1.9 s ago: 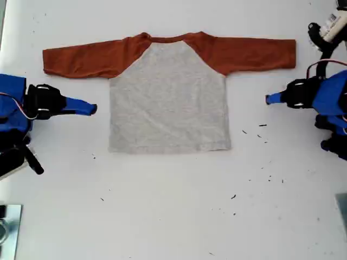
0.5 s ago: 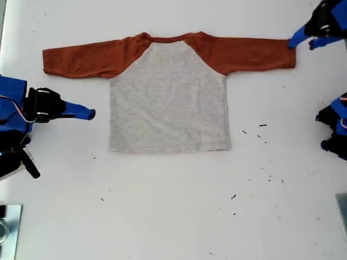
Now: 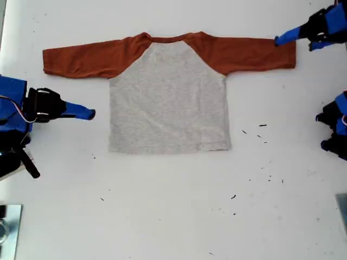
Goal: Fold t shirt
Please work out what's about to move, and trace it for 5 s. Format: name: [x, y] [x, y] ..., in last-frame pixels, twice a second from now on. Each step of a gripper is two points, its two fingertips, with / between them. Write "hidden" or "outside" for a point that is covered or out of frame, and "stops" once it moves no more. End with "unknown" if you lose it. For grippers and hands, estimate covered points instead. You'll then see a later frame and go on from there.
gray shirt with rust-colored sleeves: [169, 87] [171, 86] [169, 87] [167, 89] [166, 90] [166, 90] [166, 90] [166, 90] [166, 90] [164, 91] [168, 93]
robot's left gripper: [93, 120]/[93, 120] [93, 120]/[93, 120] [93, 120]/[93, 120] [93, 120]/[93, 120] [93, 120]/[93, 120] [95, 118]/[95, 118] [76, 65]/[82, 63] [54, 39]/[73, 30] [64, 71]/[80, 62] [67, 70]/[68, 69] [93, 51]/[93, 51]
robot's right gripper: [307, 38]/[336, 41] [291, 55]/[307, 55] [293, 32]/[296, 32] [197, 67]/[199, 66] [200, 66]/[215, 62] [273, 91]/[275, 91] [271, 94]/[273, 94] [267, 91]/[269, 91] stops

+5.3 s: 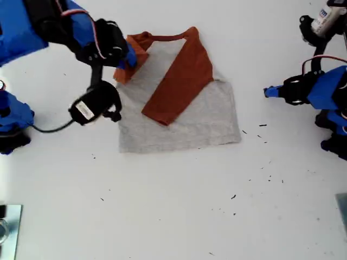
gray shirt with rust-colored sleeves: [174, 95] [175, 96] [175, 96] [175, 96] [175, 96] [177, 96] [182, 97] [184, 101] [175, 83] [167, 65] [164, 58]
robot's left gripper: [134, 69]/[135, 68] [172, 74]/[191, 73] [106, 119]/[107, 119] [97, 124]/[100, 123] [119, 139]/[135, 139] [127, 152]/[141, 153] [134, 151]/[135, 151] [139, 155]/[139, 155] [141, 128]/[141, 128] [104, 44]/[109, 40] [99, 46]/[106, 40]
robot's right gripper: [264, 92]/[266, 91] [264, 92]/[266, 91] [265, 93]/[267, 92] [267, 98]/[275, 97] [243, 113]/[266, 109] [237, 128]/[252, 125] [230, 130]/[232, 130] [227, 134]/[230, 133] [217, 91]/[219, 90] [190, 15]/[208, 16] outside

